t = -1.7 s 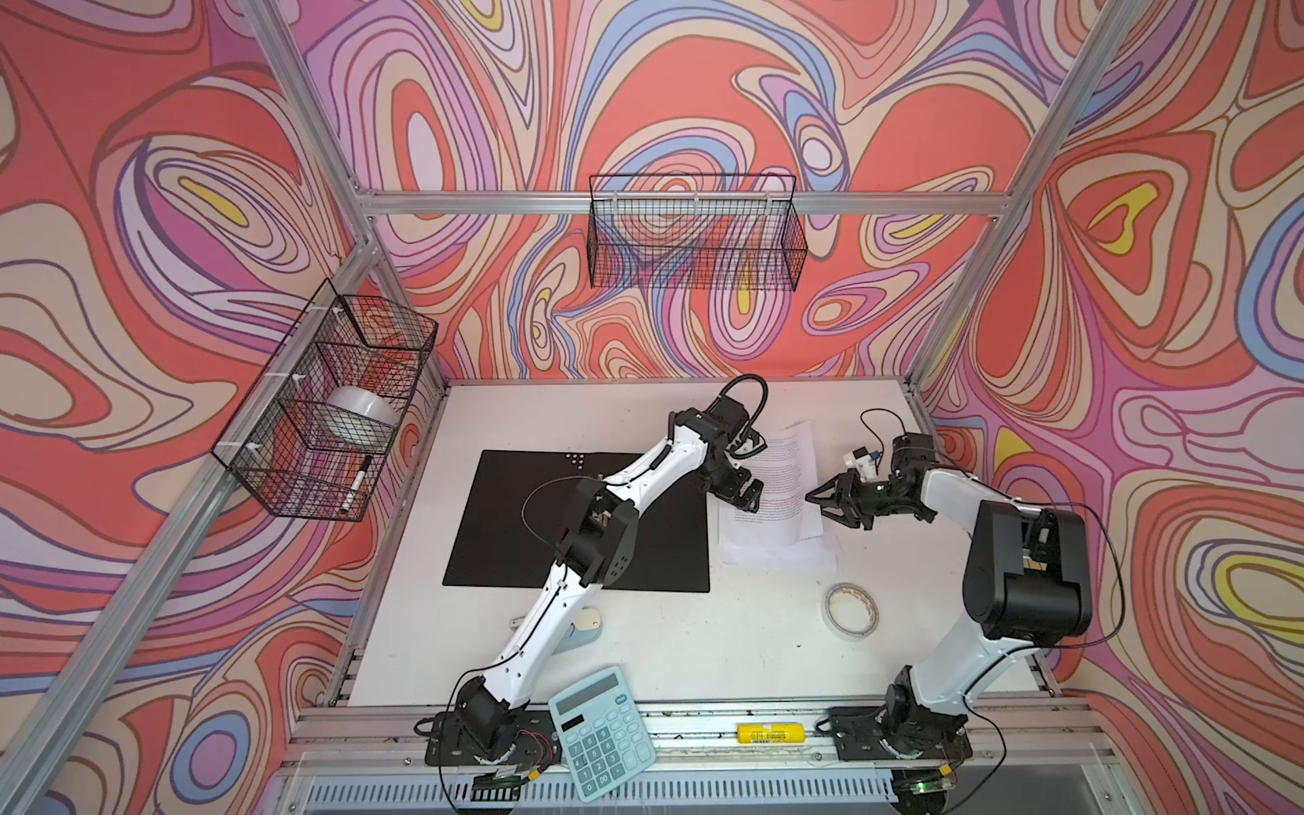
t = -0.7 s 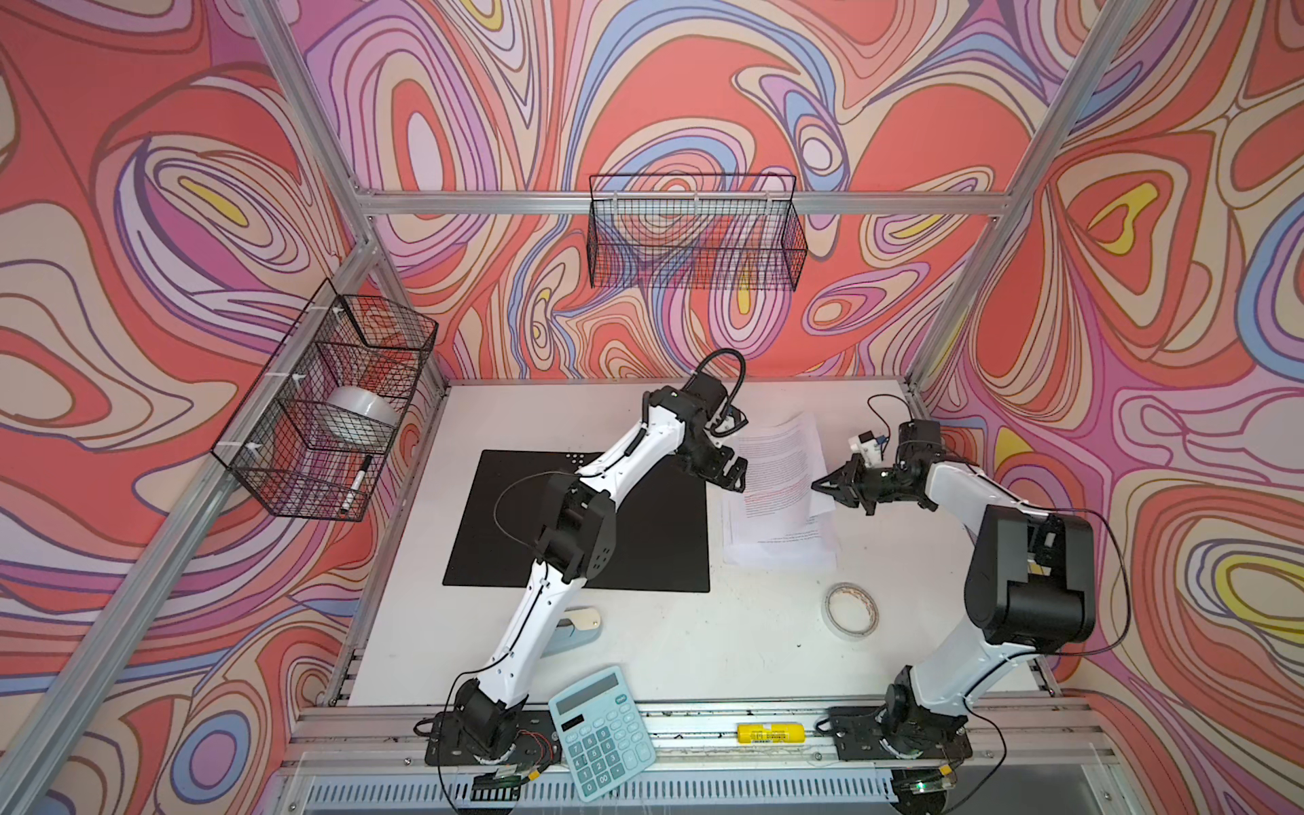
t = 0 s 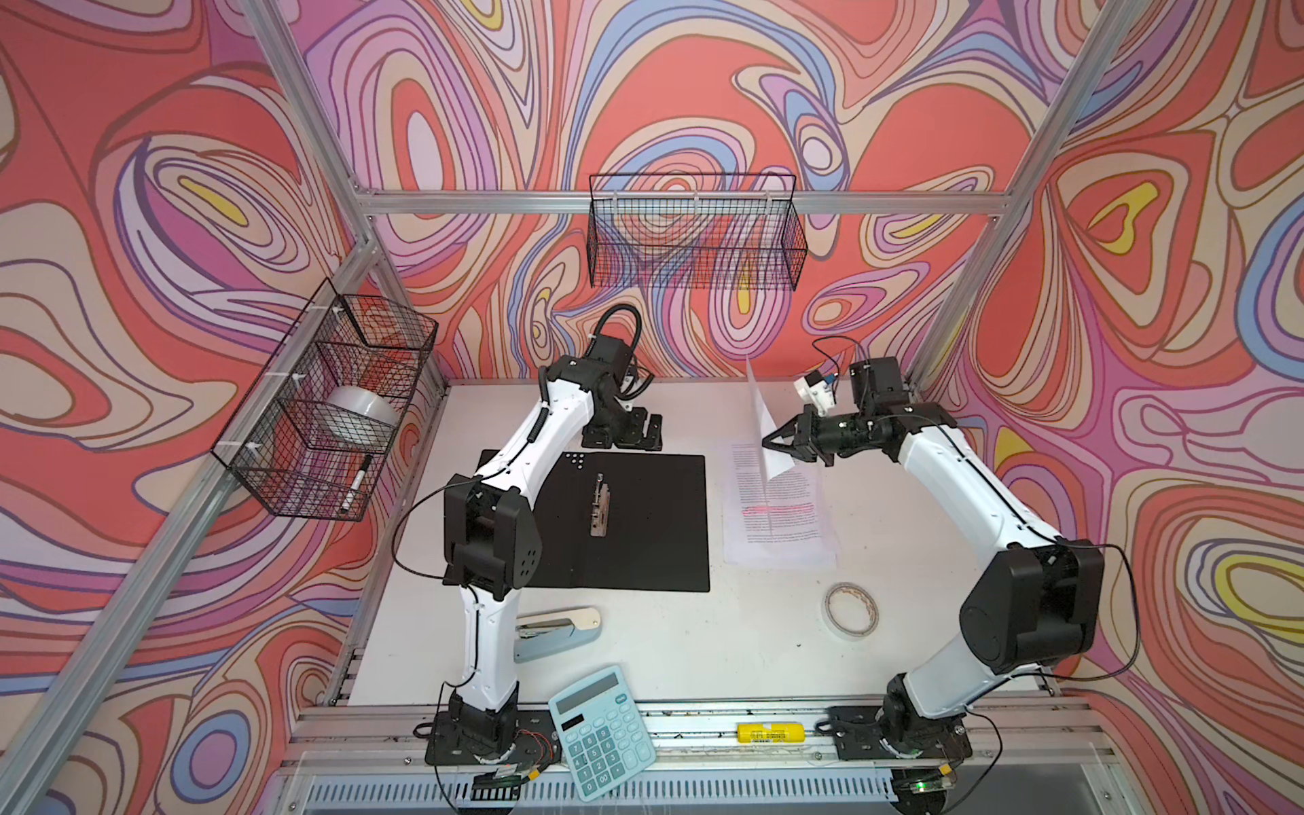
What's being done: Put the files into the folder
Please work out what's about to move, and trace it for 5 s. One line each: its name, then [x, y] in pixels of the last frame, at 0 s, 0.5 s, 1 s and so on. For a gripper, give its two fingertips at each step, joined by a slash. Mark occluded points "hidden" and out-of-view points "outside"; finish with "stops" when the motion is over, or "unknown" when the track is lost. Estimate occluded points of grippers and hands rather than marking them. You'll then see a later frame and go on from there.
printed white sheet: [766, 422] [726, 463] [690, 503] [680, 513] [669, 513] [663, 517] stops
robot's left gripper: [613, 446]/[660, 448] [586, 443]/[633, 438] [572, 462]/[620, 453] [576, 468]/[623, 457] [579, 469]/[626, 457] [580, 469]/[627, 456] [581, 470]/[627, 457] [581, 469]/[627, 456] [581, 471]/[627, 458] [581, 471]/[627, 458] [592, 453]/[639, 445]
robot's right gripper: [764, 443]/[764, 443] [730, 442]/[730, 442] [730, 490]/[730, 491] [724, 516]/[725, 517] [705, 520]/[705, 520] [695, 531]/[695, 531] [697, 546]/[697, 547] [691, 551]/[692, 552] [686, 550]/[697, 557] [684, 545]/[704, 556] [712, 509]/[737, 518]

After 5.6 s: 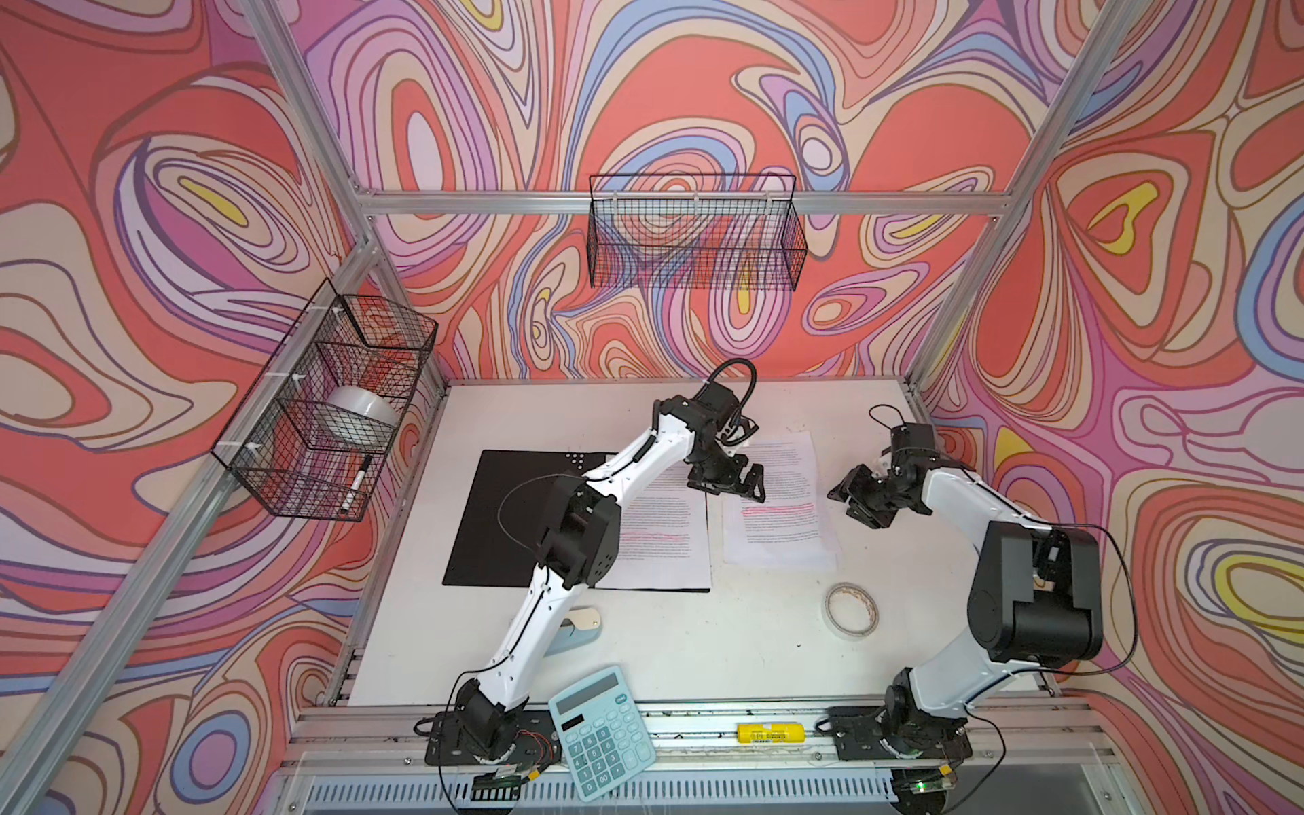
robot's right gripper: [828, 495]/[846, 512] [830, 499]/[844, 515] [817, 490]/[827, 505] [812, 496]/[820, 509] [820, 503]/[827, 511] [816, 494]/[828, 505] [817, 500]/[832, 507] [820, 497]/[840, 506] [825, 481]/[841, 494] [820, 467]/[832, 477] [817, 468]/[825, 478]

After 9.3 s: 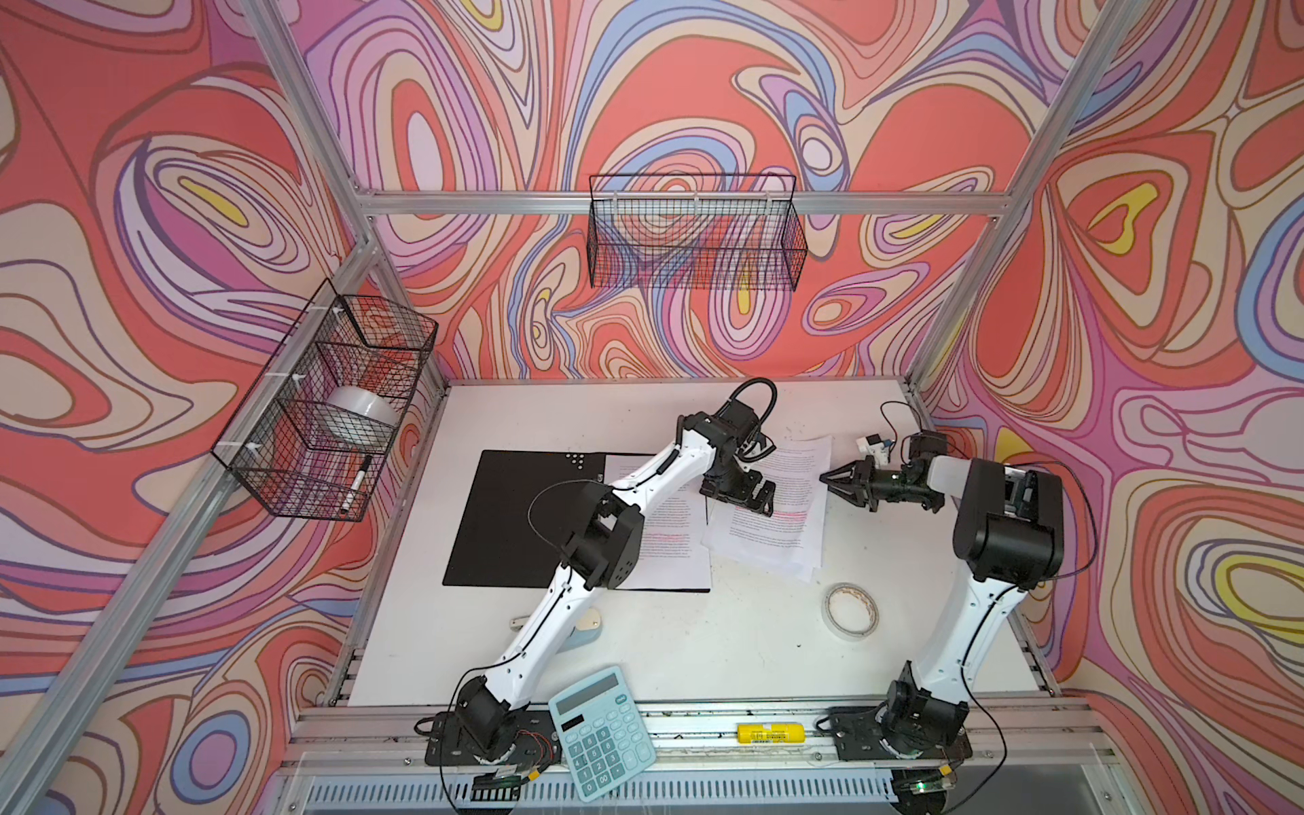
sheet with pink highlight: [770, 501] [769, 501] [767, 499] [759, 485] [746, 458] [717, 438] [668, 438] [677, 505] [666, 521] stops
robot's left gripper: [729, 500]/[769, 513] [733, 500]/[773, 513] [731, 483]/[772, 495] [637, 368]/[680, 367] [625, 368]/[668, 364] [604, 363]/[647, 356] [597, 358]/[641, 351] [597, 364]/[640, 357] stops
robot's right gripper: [822, 478]/[824, 484] [820, 482]/[821, 486] [822, 480]/[822, 480] [793, 435]/[794, 435] [759, 411]/[759, 411] [718, 391]/[718, 391] [690, 399]/[690, 399] [692, 447]/[692, 447] [703, 486]/[704, 487] stops

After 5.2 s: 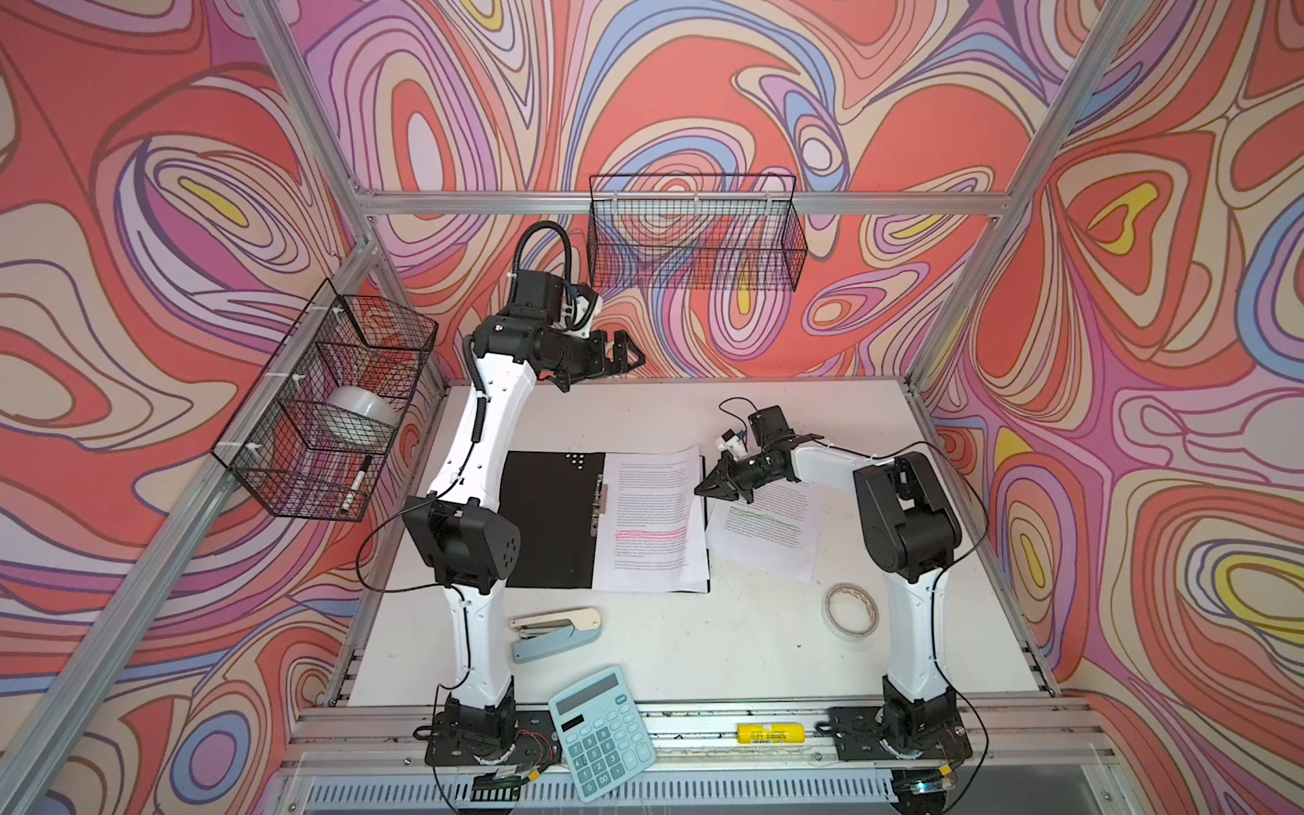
sheet with green highlight: [768, 511] [768, 511] [768, 511] [768, 511] [768, 511] [768, 511] [768, 511] [770, 508] [774, 501] [786, 474] [759, 447]
robot's left gripper: [600, 369]/[642, 360] [602, 370]/[643, 359] [641, 381]/[684, 378] [716, 474]/[758, 483] [715, 501]/[757, 511] [718, 509]/[760, 519] [720, 516]/[762, 525] [723, 516]/[765, 525] [730, 516]/[771, 523] [690, 430]/[730, 433] [577, 391]/[617, 376]
robot's right gripper: [695, 491]/[696, 492] [697, 500]/[702, 504] [717, 473]/[729, 478] [805, 508]/[816, 517] [821, 536]/[833, 547] [815, 545]/[826, 557] [805, 538]/[813, 550] [802, 535]/[807, 546] [802, 537]/[803, 538] [813, 485]/[813, 486] [770, 423]/[771, 423]

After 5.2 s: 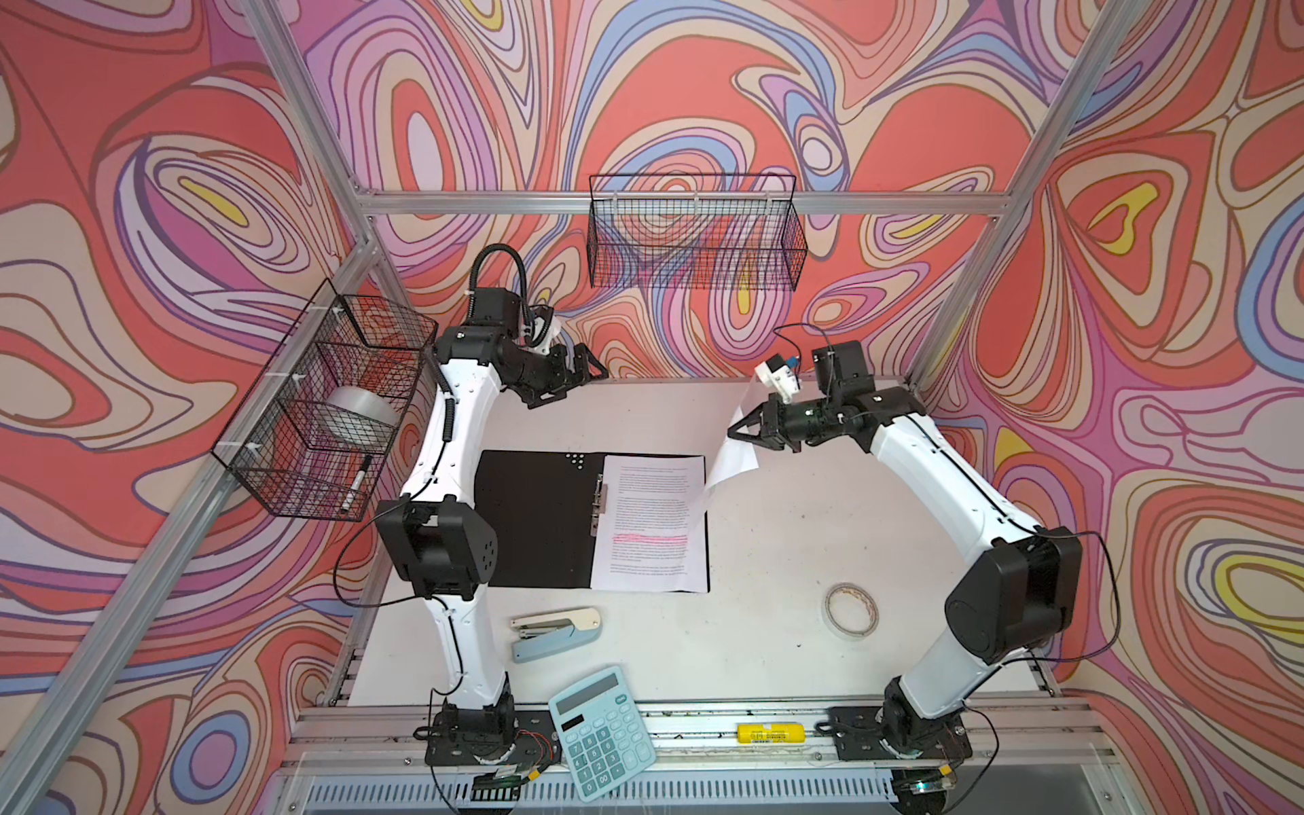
sheet with green highlight: [733, 444] [664, 465] [668, 505] [665, 514] [660, 516] stops
robot's left gripper: [567, 394]/[606, 375] [562, 391]/[600, 371] [564, 394]/[600, 373] [565, 397]/[602, 374] [567, 398]/[603, 376] [569, 400]/[604, 376] [569, 400]/[604, 376] [569, 399]/[604, 375] [570, 399]/[604, 375] [570, 399]/[605, 375] [568, 420]/[605, 396]
robot's right gripper: [729, 432]/[730, 432] [693, 465]/[693, 465] [695, 497]/[696, 498] [688, 513]/[689, 513] [684, 520]/[684, 521] [694, 527]/[694, 527] [690, 534]/[690, 534] [688, 540]/[689, 541] [688, 544]/[692, 547] [690, 545]/[701, 554] [696, 547]/[710, 556]

